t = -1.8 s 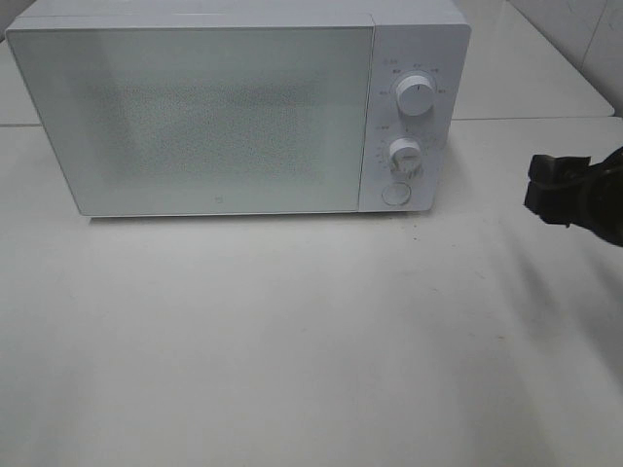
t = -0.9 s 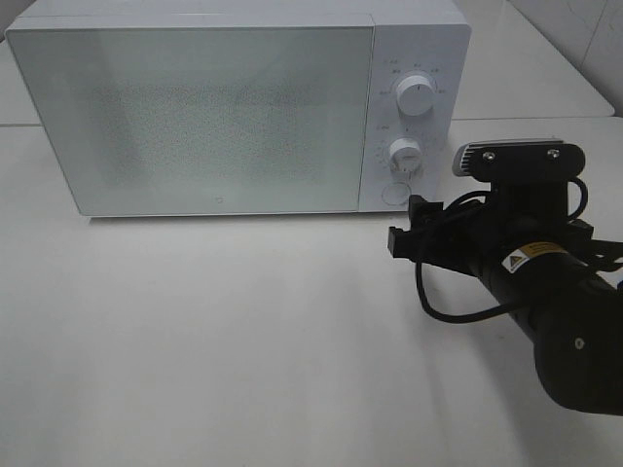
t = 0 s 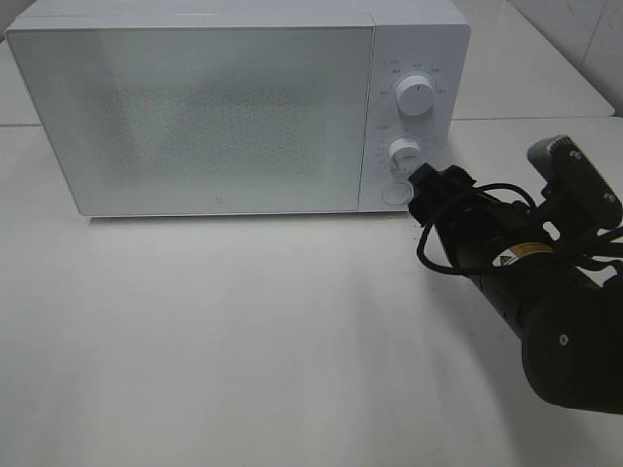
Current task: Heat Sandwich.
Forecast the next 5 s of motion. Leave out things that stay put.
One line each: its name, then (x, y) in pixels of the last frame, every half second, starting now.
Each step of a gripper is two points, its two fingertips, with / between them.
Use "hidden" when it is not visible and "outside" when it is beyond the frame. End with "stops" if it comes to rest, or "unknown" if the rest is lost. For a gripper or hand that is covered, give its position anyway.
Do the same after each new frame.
white microwave door: (206, 121) (206, 121) (206, 121) (206, 121) (206, 121) (206, 121) (206, 121) (206, 121) (198, 139) (158, 186) (116, 216)
right gripper: (413, 181)/(422, 171) (437, 198)/(439, 208) (440, 222)/(442, 232) (422, 210)/(424, 220) (410, 202)/(411, 211) (398, 194)/(399, 202) (396, 192)/(397, 201) stops

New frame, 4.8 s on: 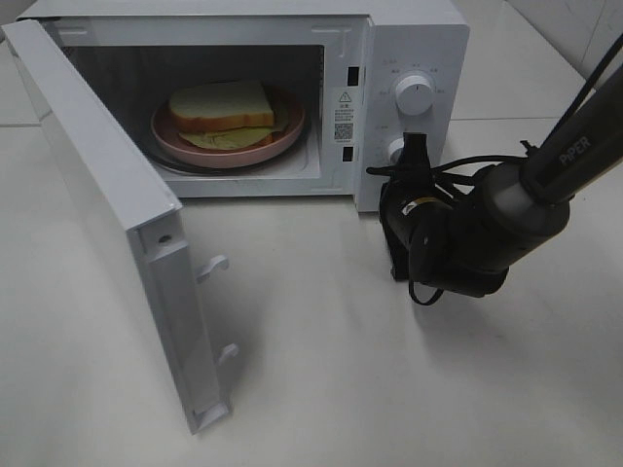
white microwave door: (119, 214) (112, 218) (104, 222) (97, 226) stops
right gripper: (393, 189)/(394, 197) (392, 194)/(391, 203) (390, 200)/(388, 209) (388, 205)/(386, 215) (388, 255)/(390, 264) (413, 309)/(421, 317) (424, 285)/(436, 292) (428, 288)/(443, 284) (432, 290)/(450, 276) (436, 293)/(458, 268) (385, 262)/(405, 239)

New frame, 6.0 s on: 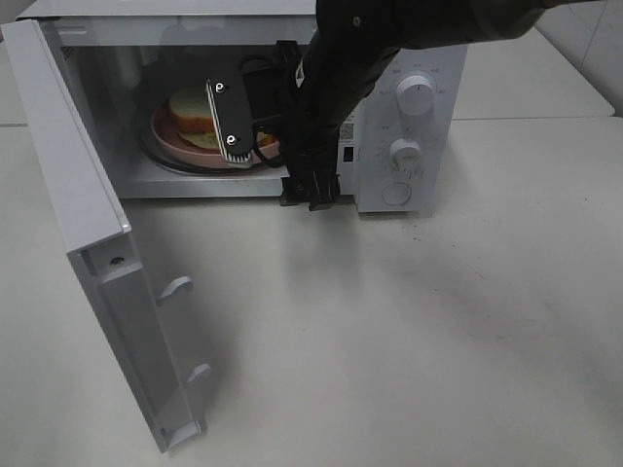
pink plate with sandwich: (229, 125) (229, 125) (229, 125) (229, 125) (231, 125) (240, 126) (240, 130) (239, 134) (232, 125) (232, 137) (264, 161)
right gripper: (283, 199)/(300, 183) (261, 191)/(273, 169) (250, 184)/(260, 157) (250, 182)/(258, 153) (252, 179)/(257, 152) (256, 171)/(257, 152) (258, 173)/(259, 155) (263, 176)/(262, 160) (273, 161)/(268, 145) (290, 170)/(282, 154) (333, 192)/(325, 175)

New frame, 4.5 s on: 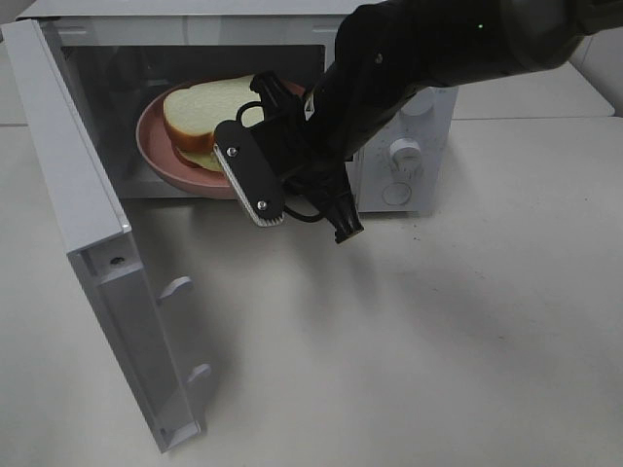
pink plate with sandwich: (232, 137) (264, 161) (297, 184) (336, 202) (402, 216) (476, 221) (563, 215) (604, 215) hidden hidden hidden
right gripper: (290, 170)/(282, 154) (333, 192)/(325, 175) (375, 215)/(368, 196) (426, 235)/(419, 216) (503, 252)/(495, 232) (567, 260)/(561, 239) (614, 253)/(613, 232) outside outside outside outside

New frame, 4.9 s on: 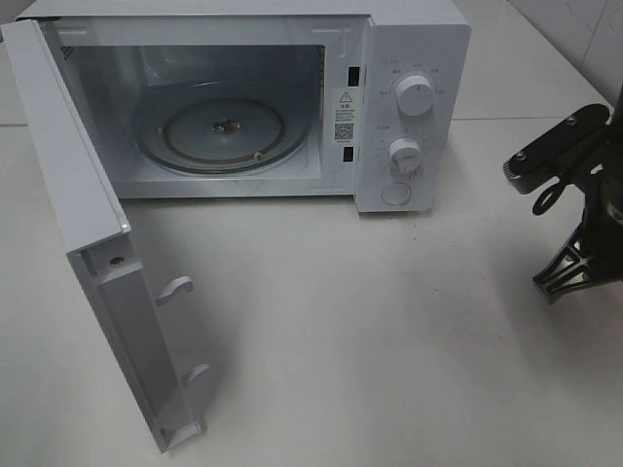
right gripper: outside outside outside (615, 311)/(619, 292) (615, 311)/(619, 291) (606, 309)/(619, 288) (590, 306)/(618, 286) (597, 299)/(621, 281) outside outside outside

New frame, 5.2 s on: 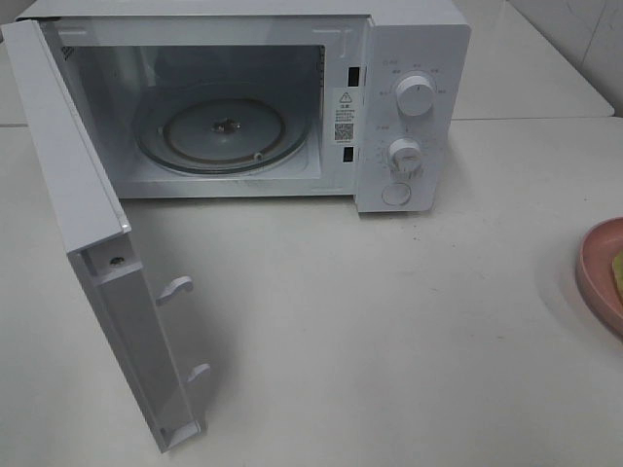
white microwave door: (97, 226) (97, 226) (97, 226) (97, 226) (97, 226) (97, 226) (97, 226) (103, 223) (112, 219) (122, 215) (167, 183)
left gripper: outside outside outside outside outside outside outside outside outside (69, 168)/(83, 233) (126, 160)/(146, 219)

